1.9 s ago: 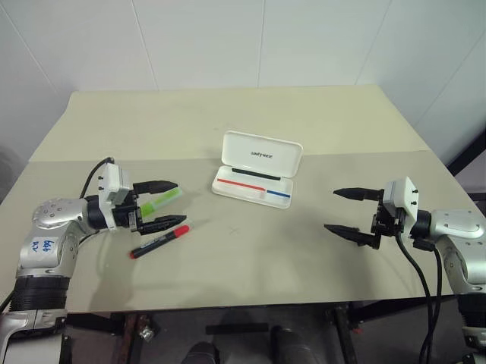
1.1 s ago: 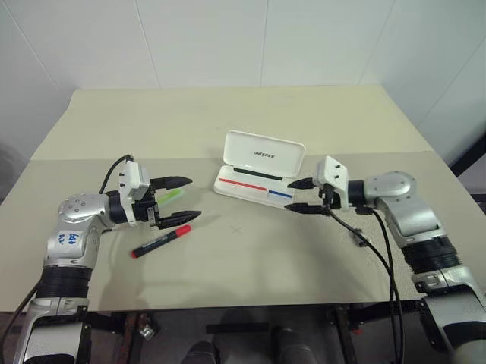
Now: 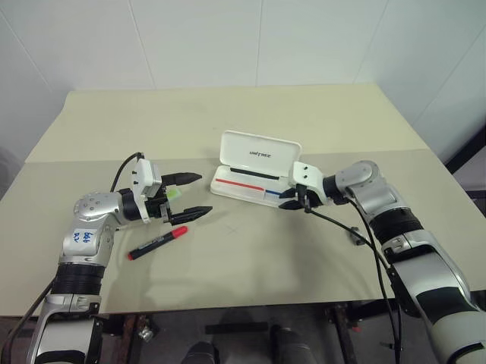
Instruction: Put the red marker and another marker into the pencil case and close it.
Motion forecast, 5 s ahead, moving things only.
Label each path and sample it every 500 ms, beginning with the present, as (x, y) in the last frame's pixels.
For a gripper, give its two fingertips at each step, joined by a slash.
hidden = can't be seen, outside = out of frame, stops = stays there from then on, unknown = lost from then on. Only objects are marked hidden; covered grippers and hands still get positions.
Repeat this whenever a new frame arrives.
white pencil case: (257, 170) (256, 170) (254, 169) (257, 181) (261, 201) (262, 209) stops
left gripper: (202, 177)/(213, 208) (201, 175)/(212, 206) (201, 173)/(212, 204) (199, 176)/(209, 208) (196, 182)/(205, 215) (195, 185)/(204, 218) (195, 185)/(204, 218) (195, 185)/(204, 218) (191, 189)/(201, 222) (164, 197)/(174, 231) (155, 218)/(165, 251)
right gripper: (279, 196)/(278, 206) (279, 199)/(279, 207) (280, 202)/(280, 207) (288, 214)/(288, 219) (294, 234)/(294, 239) (296, 240)/(297, 248) (292, 234)/(296, 251) (289, 228)/(294, 254) (296, 204)/(299, 237) (321, 188)/(318, 223) (319, 196)/(317, 233)

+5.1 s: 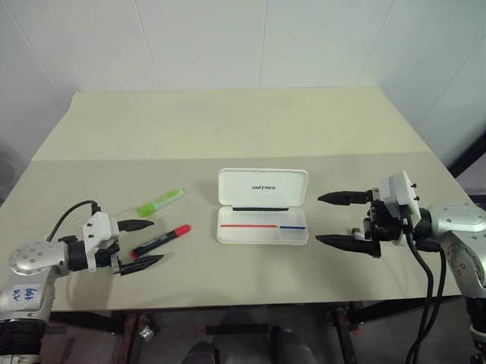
red marker with black barrel: (159, 242) (162, 241) (165, 238) (188, 222) (224, 213) (245, 213) (258, 214) (254, 218) stops
left gripper: (154, 223)/(164, 256) (165, 229)/(172, 251) (171, 231)/(176, 243) (194, 217)/(197, 226) (228, 208)/(230, 218) (248, 208)/(250, 218) (262, 207)/(264, 221) (262, 203)/(264, 236) (221, 206)/(224, 242) (161, 188)/(174, 215) (158, 188)/(174, 210)
right gripper: (317, 199)/(315, 237) (316, 202)/(313, 240) (318, 203)/(315, 241) (324, 204)/(319, 241) (330, 207)/(323, 243) (333, 207)/(324, 243) (335, 206)/(324, 242) (333, 200)/(321, 237) (319, 198)/(311, 236) (303, 200)/(300, 241) (310, 203)/(303, 242)

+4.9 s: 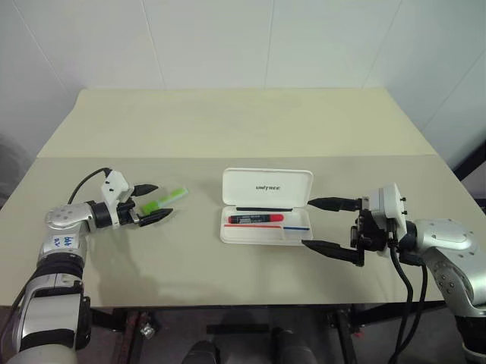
green highlighter: (162, 202) (162, 202) (167, 201) (171, 202) (181, 204) (218, 214) (250, 223) (254, 228) (253, 231) stops
left gripper: (158, 187)/(173, 209) (159, 193)/(175, 212) (164, 198)/(173, 206) (168, 198)/(176, 207) (178, 200)/(183, 213) (214, 207)/(217, 223) (247, 217)/(250, 231) (258, 215)/(259, 235) (263, 210)/(263, 238) (259, 202)/(259, 237) (223, 194)/(227, 229)
right gripper: (308, 202)/(301, 241) (319, 206)/(311, 245) (323, 203)/(315, 243) (327, 203)/(318, 241) (344, 209)/(337, 246) (350, 212)/(343, 247) (342, 211)/(333, 246) (339, 211)/(329, 245) (338, 210)/(326, 243) (346, 213)/(328, 240) (371, 226)/(342, 237)

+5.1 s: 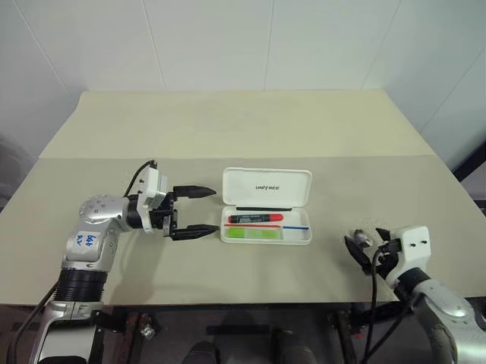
small grey eraser: (361, 237) (362, 239) (361, 218) (331, 224) (301, 230) (293, 234) stops
left gripper: (216, 192)/(220, 227) (214, 188)/(217, 225) (216, 185)/(218, 223) (219, 191)/(221, 228) (222, 197)/(224, 234) (221, 198)/(224, 234) (214, 198)/(217, 229) (202, 198)/(205, 213) (200, 188)/(201, 191) (214, 177)/(216, 181) (227, 185)/(228, 189)
right gripper: (376, 228)/(345, 236) (363, 234)/(349, 236) (361, 212)/(351, 215) (329, 218)/(322, 225) (296, 225)/(294, 235) (287, 214)/(287, 239) (305, 197)/(300, 232) (324, 197)/(318, 232) (329, 194)/(320, 229) (333, 194)/(322, 227) (334, 196)/(322, 229)

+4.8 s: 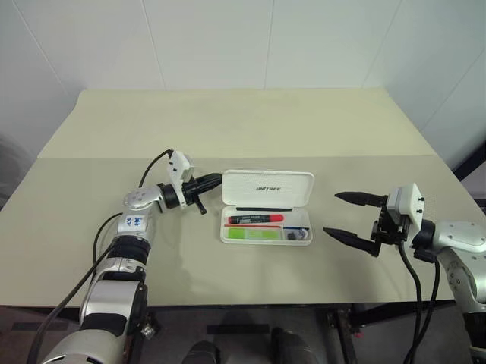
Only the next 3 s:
white pencil case: (267, 208) (268, 219) (269, 225) stops
left gripper: (222, 174)/(223, 178) (235, 201)/(236, 204) (247, 218)/(247, 221) (253, 222)/(253, 225) (257, 224)/(257, 227) (226, 191)/(227, 194) (195, 189)/(203, 211)

